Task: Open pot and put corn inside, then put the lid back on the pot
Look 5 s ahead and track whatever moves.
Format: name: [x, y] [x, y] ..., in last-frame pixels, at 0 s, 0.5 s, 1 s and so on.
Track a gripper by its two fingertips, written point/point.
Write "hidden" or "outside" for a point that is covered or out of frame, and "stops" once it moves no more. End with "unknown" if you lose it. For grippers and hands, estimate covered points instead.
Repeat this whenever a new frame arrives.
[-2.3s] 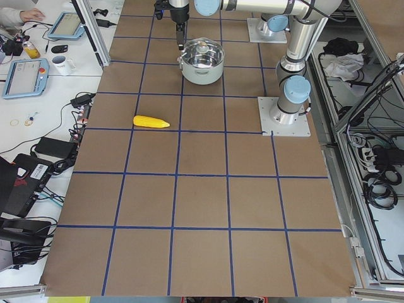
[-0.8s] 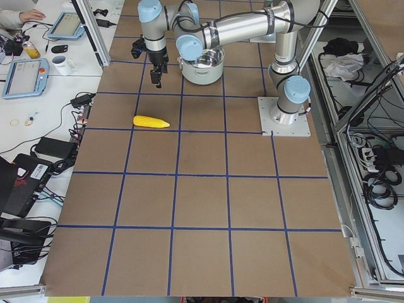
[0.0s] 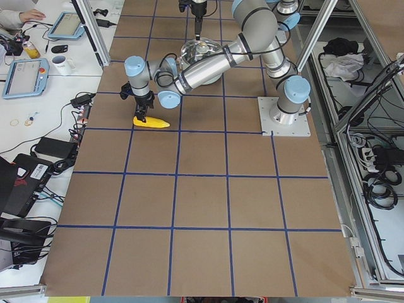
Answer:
yellow corn cob: [150, 122] [150, 122] [150, 122] [152, 119] [154, 113] [162, 94] [169, 75] [179, 60] [190, 46] [194, 48] [199, 50]
glass pot lid: [203, 52] [203, 52] [203, 52] [203, 52] [203, 51] [203, 44] [201, 22] hidden hidden hidden hidden
robot's left gripper: [145, 122]/[152, 109] [143, 126]/[150, 114] [144, 128]/[151, 116] [147, 126]/[150, 120] [150, 116]/[153, 110] [157, 99]/[159, 94] [167, 75]/[168, 70] [176, 57]/[176, 52] [189, 50]/[189, 46] [198, 50]/[198, 46] [198, 54]/[198, 50]
robot's right gripper: [196, 39]/[198, 30] [200, 46]/[201, 37] [199, 47]/[200, 37] [200, 49]/[201, 40] [200, 50]/[201, 43] [200, 49]/[200, 43] [198, 36]/[198, 31] [199, 3]/outside outside stops

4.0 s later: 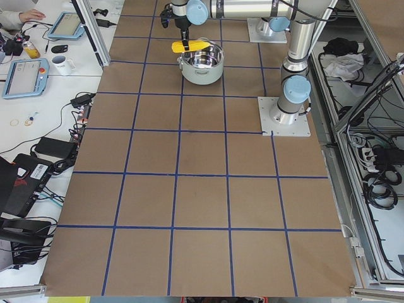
yellow corn cob: [190, 46] [194, 48] [199, 50] [203, 52] [202, 59] stops
robot's left gripper: [189, 50]/[189, 46] [198, 50]/[198, 46] [198, 54]/[198, 50] [200, 56]/[200, 52] [200, 57]/[200, 50] [199, 53]/[199, 43] [188, 52]/[188, 41] [179, 56]/[181, 44] [180, 54]/[181, 42] stops
robot's right gripper: outside outside outside outside outside outside outside outside outside [203, 34]/[204, 29] [201, 45]/[203, 39]

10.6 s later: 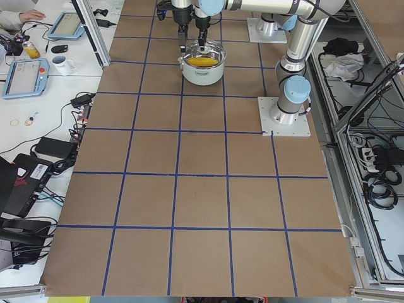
robot's right gripper: [201, 49]/[203, 44] [201, 50]/[203, 44] [201, 50]/[203, 44] [200, 50]/[203, 40] [201, 51]/[204, 43] [201, 49]/[203, 44] [201, 49]/[203, 44] [201, 49]/[203, 44] [201, 50]/[203, 43] [199, 46]/[202, 36] [198, 19]/[201, 10]

